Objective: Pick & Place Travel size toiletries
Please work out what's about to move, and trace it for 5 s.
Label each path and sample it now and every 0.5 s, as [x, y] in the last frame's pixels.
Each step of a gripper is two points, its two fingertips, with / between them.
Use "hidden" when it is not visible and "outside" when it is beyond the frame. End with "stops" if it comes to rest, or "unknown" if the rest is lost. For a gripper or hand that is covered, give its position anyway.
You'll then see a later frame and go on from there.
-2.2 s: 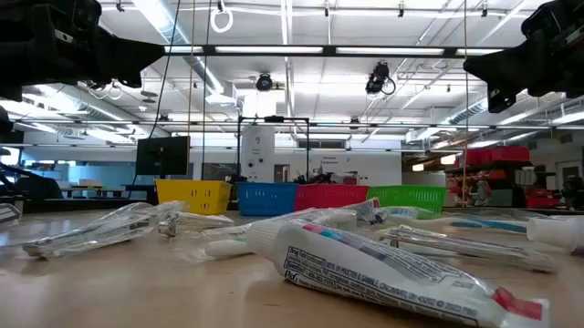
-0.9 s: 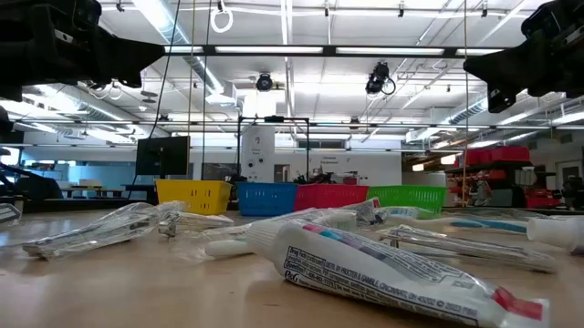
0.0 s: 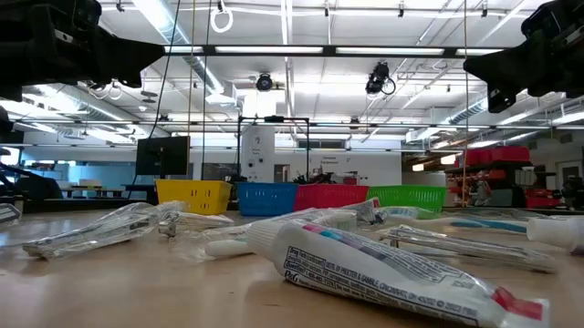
robot's left gripper: [165, 53]/[164, 52] [165, 52]/[164, 52] [161, 49]/[160, 47] [170, 68]/[167, 64] [184, 83]/[180, 74] [200, 77]/[198, 70] [213, 69]/[210, 61] [204, 68]/[200, 55] [214, 104]/[210, 92] [208, 155]/[210, 145] [202, 185]/[208, 178]
robot's right gripper: [465, 65]/[465, 65] [465, 65]/[465, 65] [465, 63]/[465, 63] [471, 19]/[471, 19] [456, 51]/[456, 51] [451, 53]/[451, 58] [427, 45]/[426, 54] [403, 74]/[402, 83] [395, 81]/[396, 90] stops

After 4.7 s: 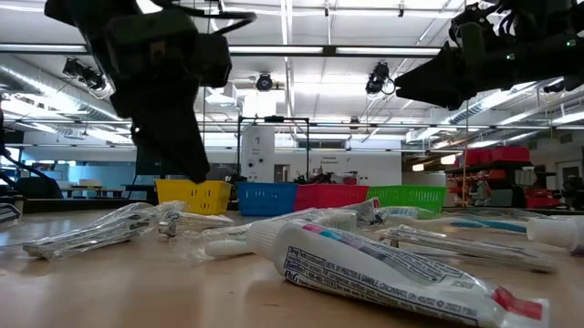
plastic-wrapped metal nail clipper: [196, 223] [196, 223] [198, 223] [195, 222] [200, 190] [202, 116] [204, 89] [198, 111] [196, 145] [194, 179] hidden
robot's left gripper: [201, 183]/[204, 174] [208, 191]/[215, 185] [201, 224]/[208, 222] [191, 229]/[193, 231] [202, 209]/[204, 209] [214, 107]/[216, 105] [205, 90]/[206, 89] [201, 110]/[202, 110] [203, 136]/[204, 135] [203, 179]/[204, 179] [199, 198]/[200, 199]

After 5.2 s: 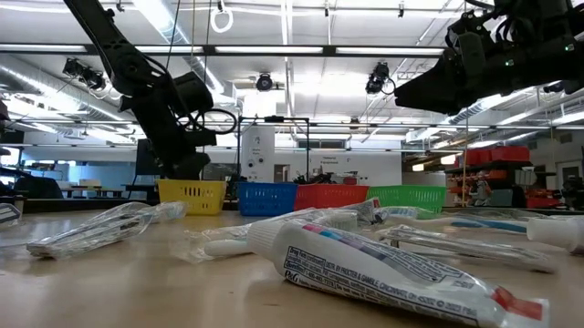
plastic-wrapped blue and white toothbrush: [132, 216] [132, 216] [132, 216] [132, 216] [132, 216] [132, 216] [132, 216] [129, 216] [125, 217] [110, 215] [161, 179]
robot's left gripper: [199, 199]/[201, 200] [199, 199]/[202, 200] [197, 200]/[200, 202] [208, 183]/[212, 184] [211, 162]/[218, 160] [203, 150]/[209, 141] [166, 166]/[175, 159] [153, 201]/[163, 199] [154, 219]/[164, 218] [158, 220]/[160, 220] [214, 171]/[216, 170]
robot's right gripper: [394, 92]/[395, 101] [394, 92]/[395, 101] [394, 92]/[395, 101] [394, 92]/[395, 101] [394, 95]/[396, 104] [395, 96]/[396, 104] [395, 96]/[396, 104] [399, 98]/[396, 110] [385, 118]/[385, 128] [376, 133]/[376, 140] [375, 132]/[376, 139]

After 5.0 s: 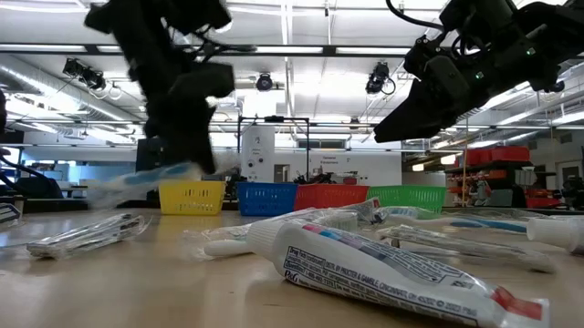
plastic-wrapped blue and white toothbrush: [161, 179] [237, 134] [264, 132] [266, 157] [264, 165] [260, 174] [260, 181] [266, 185] [270, 187] stops
robot's left gripper: [214, 171]/[216, 170] [271, 124]/[272, 123] [282, 117]/[283, 116] [280, 151]/[281, 151] [276, 158]/[277, 157] [270, 169]/[271, 168] [276, 180]/[277, 180] [276, 184]/[278, 184] [276, 184]/[283, 183] [280, 163]/[288, 164] [272, 139]/[278, 142]

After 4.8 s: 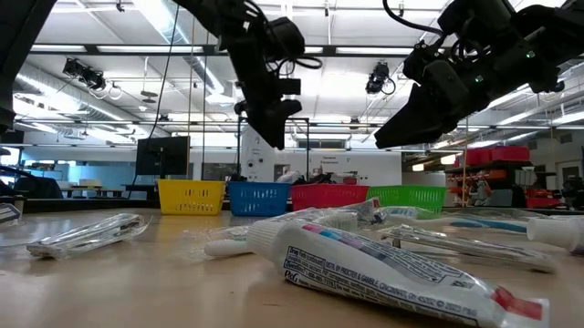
small white toothpaste tube with red end: [354, 213] [354, 213] [354, 213] [354, 213] [354, 213] [354, 213] [354, 213] [354, 213] [353, 213] [348, 199] [339, 165]
robot's left gripper: [274, 145]/[281, 148] [277, 128]/[282, 130] [259, 97]/[263, 95] [241, 123]/[240, 117] [246, 113]/[246, 103] [241, 118]/[241, 111] [243, 120]/[243, 114] [244, 121]/[245, 116] [246, 124]/[248, 120] stops
robot's right gripper: [376, 137]/[377, 145] [377, 138]/[378, 146] [385, 145]/[385, 154] [389, 141]/[388, 153] [385, 143]/[387, 152] [384, 144]/[386, 152] [375, 181]/[378, 184] [375, 189]/[377, 193] [376, 213]/[377, 216] [374, 214]/[373, 215] [364, 175]/[364, 175]

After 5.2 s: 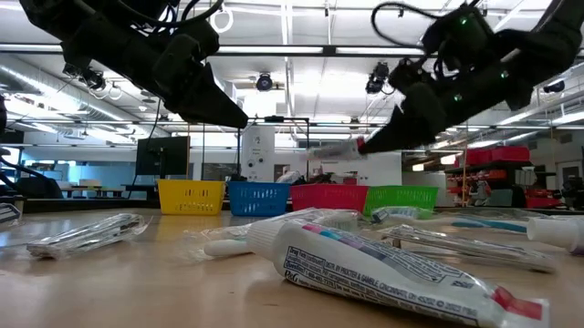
small white toothpaste tube with red end: [335, 151] [330, 143] [329, 181] hidden hidden hidden hidden hidden hidden hidden hidden
thin black hair tie: [376, 222] [376, 222] [376, 222] [376, 222] [376, 222] [376, 222] [376, 222] [376, 222] [374, 220] [365, 150] [384, 156]
robot's left gripper: [246, 124]/[248, 120] [246, 124]/[248, 120] [246, 124]/[248, 121] [246, 124]/[248, 121] [246, 124]/[248, 121] [246, 124]/[248, 121] [246, 124]/[248, 121] [243, 113]/[247, 111] [211, 120]/[211, 116] stops
robot's right gripper: [360, 149]/[360, 149] [347, 144]/[347, 144] [345, 190]/[345, 190] [339, 192]/[343, 191] [327, 149]/[334, 151] [337, 143]/[340, 151] [346, 195]/[349, 197] [345, 226]/[350, 225] [345, 224]/[346, 224] [341, 147]/[342, 148] [383, 156]/[385, 156]

